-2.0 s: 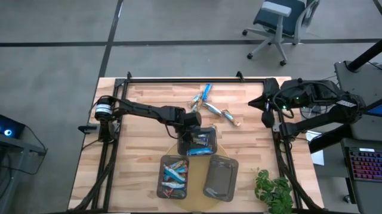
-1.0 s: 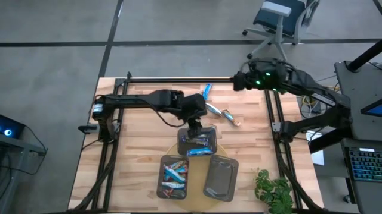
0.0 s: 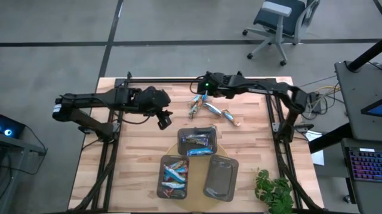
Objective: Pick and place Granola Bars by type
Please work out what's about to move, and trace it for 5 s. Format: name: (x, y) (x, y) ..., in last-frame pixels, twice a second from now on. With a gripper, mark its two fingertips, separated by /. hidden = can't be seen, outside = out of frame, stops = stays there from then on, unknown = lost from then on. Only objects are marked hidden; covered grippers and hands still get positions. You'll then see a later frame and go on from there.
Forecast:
robot's right gripper: (210, 91)/(210, 91) (206, 95)/(207, 95) (202, 99)/(205, 99) (202, 94)/(209, 95) (202, 90)/(209, 93) (200, 95)/(207, 98) (201, 95)/(206, 97) (203, 96)/(205, 97) (203, 96)/(204, 96) (201, 95)/(202, 95) (206, 91)/(206, 91)

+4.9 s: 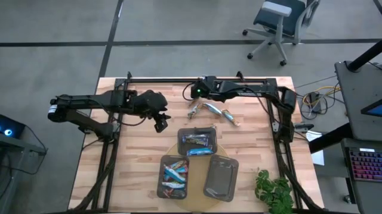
bright blue granola bar: (204, 86) (198, 91) (197, 117) (196, 142) (199, 144) stops
robot's left gripper: (167, 110)/(170, 116) (167, 106)/(170, 112) (168, 104)/(171, 111) (168, 104)/(171, 111) (168, 105)/(170, 112) (169, 108)/(169, 109) (169, 106)/(169, 106) (167, 94)/(168, 97) (167, 86)/(168, 88) (175, 82)/(176, 87) (177, 84)/(180, 93)
robot's right gripper: (204, 92)/(204, 92) (204, 98)/(204, 98) (202, 129)/(203, 129) (204, 144)/(204, 143) (205, 146)/(205, 141) (205, 133)/(206, 128) (213, 119)/(215, 113) (227, 108)/(230, 103) (236, 104)/(236, 104) stops

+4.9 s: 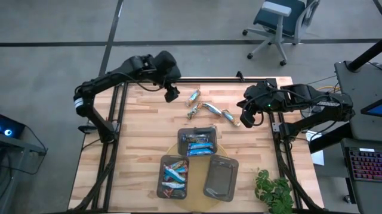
robot's left gripper: (175, 83)/(179, 92) (184, 85)/(188, 93) (187, 84)/(192, 92) (186, 79)/(192, 86) (187, 86)/(192, 92) (188, 92)/(193, 98) (188, 92)/(193, 99) (189, 92)/(193, 99) (186, 95)/(190, 103) (182, 94)/(187, 100) (181, 96)/(186, 103)

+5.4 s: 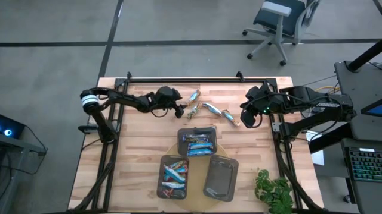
robot's left gripper: (182, 98)/(187, 105) (185, 100)/(190, 106) (187, 98)/(192, 104) (185, 100)/(190, 106) (186, 97)/(192, 104) (188, 98)/(194, 104) (190, 98)/(195, 104) (190, 100)/(193, 104) (191, 101)/(192, 103) stops

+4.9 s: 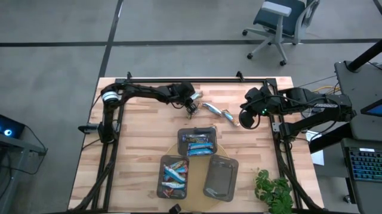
light blue and silver granola bar: (195, 96) (194, 92) (192, 87) (186, 82) (176, 81) (170, 85) (169, 92) (171, 105) (179, 118) (195, 131) (213, 143)
robot's left gripper: (191, 99)/(192, 101) (190, 94)/(191, 95) (188, 91)/(189, 93) (182, 85)/(183, 87) (174, 84)/(174, 86) (166, 88)/(166, 90) (167, 94)/(167, 96) (169, 107)/(168, 109) (179, 121)/(178, 123) (194, 132)/(192, 134) (211, 144)/(210, 146)
robot's right gripper: (241, 106)/(241, 106) (241, 106)/(241, 106) (241, 106)/(241, 106) (243, 105)/(243, 105) (244, 104)/(244, 104) (248, 102)/(248, 102) (252, 100)/(252, 100) stops

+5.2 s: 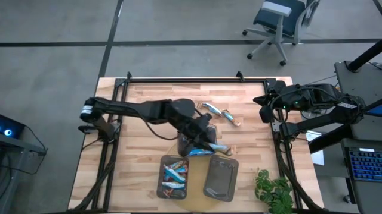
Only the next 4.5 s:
light blue and silver granola bar: (220, 148) (226, 158) (226, 165) (226, 166) (225, 168) (224, 170) (222, 171) stops
robot's left gripper: (215, 148)/(214, 150) (219, 158)/(219, 160) (221, 164)/(220, 166) (221, 168)/(220, 170) (220, 169)/(220, 170) (220, 168)/(219, 171) (220, 167)/(218, 172) (222, 160)/(221, 163) (218, 144)/(218, 144) (208, 122)/(208, 122)

